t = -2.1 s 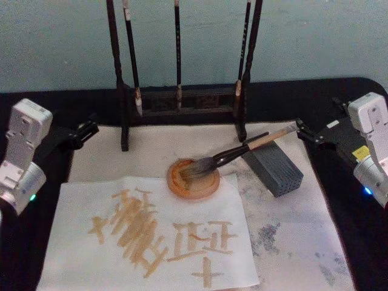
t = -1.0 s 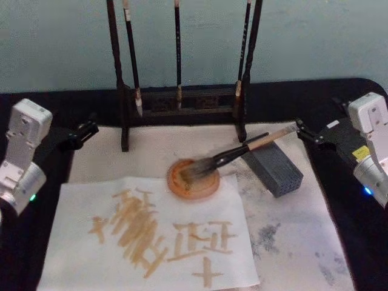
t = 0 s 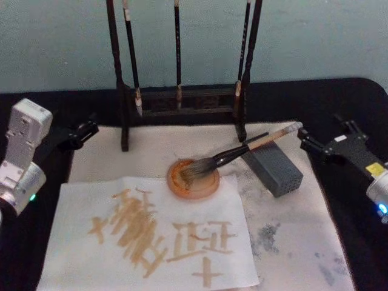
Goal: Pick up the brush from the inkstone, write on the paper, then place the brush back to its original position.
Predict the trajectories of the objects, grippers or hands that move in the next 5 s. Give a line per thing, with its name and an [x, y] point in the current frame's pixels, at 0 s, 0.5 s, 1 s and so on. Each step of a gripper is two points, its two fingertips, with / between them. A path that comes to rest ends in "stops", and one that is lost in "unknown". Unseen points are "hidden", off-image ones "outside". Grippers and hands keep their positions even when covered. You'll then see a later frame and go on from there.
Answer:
robot's right gripper: [301, 134]/[334, 122] [299, 135]/[322, 137] [301, 132]/[314, 148] [293, 127]/[300, 146] [284, 122]/[290, 142] [282, 121]/[287, 142] [277, 122]/[281, 144] [272, 123]/[277, 144] [273, 125]/[277, 142] [274, 130]/[276, 137] [275, 132]/[276, 136]

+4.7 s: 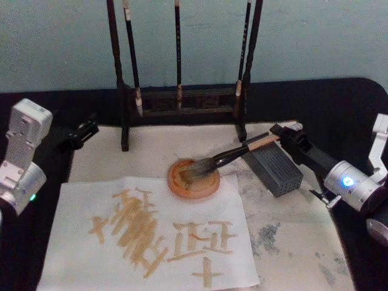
large calligraphy brush with wooden handle: [239, 151] [239, 151] [246, 143] [247, 139] [224, 154] [200, 171] [184, 179] [195, 185] [223, 181] [233, 168] [191, 173]
robot's right gripper: [275, 132]/[276, 136] [275, 132]/[276, 136] [286, 125]/[287, 129] [290, 109]/[290, 112] [252, 116]/[256, 117] [213, 133]/[217, 130] [195, 142]/[200, 139] [211, 151]/[215, 149] [247, 149]/[251, 148] [259, 134]/[263, 133] [215, 137]/[219, 135]

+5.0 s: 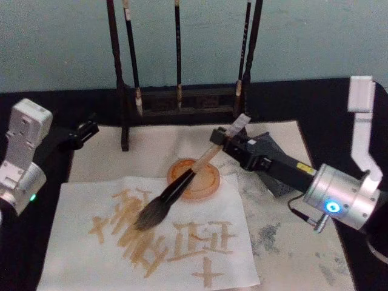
large calligraphy brush with wooden handle: [191, 173] [193, 186] [228, 182] [243, 171] [238, 160] [207, 173] [215, 180] [231, 177] [232, 162] [232, 147] [235, 138]
robot's right gripper: [215, 137]/[219, 135] [216, 150]/[219, 149] [252, 152]/[255, 151] [290, 143]/[292, 143] [271, 123]/[273, 122] [228, 140]/[231, 140] [241, 146]/[244, 146] [262, 150]/[265, 149] [281, 146]/[283, 146] [269, 119]/[272, 120] [270, 97]/[272, 99]

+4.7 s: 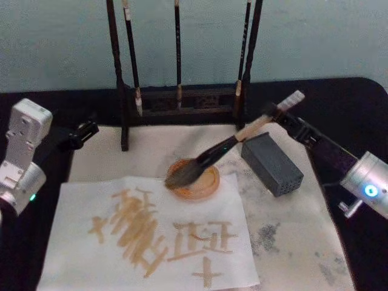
large calligraphy brush with wooden handle: [232, 141] [237, 136] [242, 132] [247, 129] [251, 135] [251, 137] [250, 134] [246, 137] [244, 144] [244, 149] [245, 151]
robot's right gripper: [268, 107]/[270, 108] [273, 93]/[275, 95] [280, 94]/[282, 97] [280, 105]/[283, 107] [285, 112]/[288, 115] [285, 116]/[287, 119] [285, 110]/[287, 113] [280, 113]/[281, 115] [278, 120]/[280, 123] [281, 128]/[282, 131] [280, 134]/[282, 137]

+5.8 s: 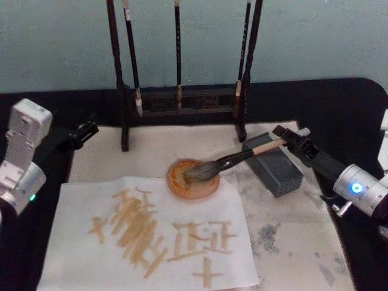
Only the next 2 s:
robot's right gripper: [278, 133]/[283, 141] [282, 131]/[292, 148] [286, 139]/[304, 153] [281, 154]/[307, 156] [258, 165]/[288, 154]

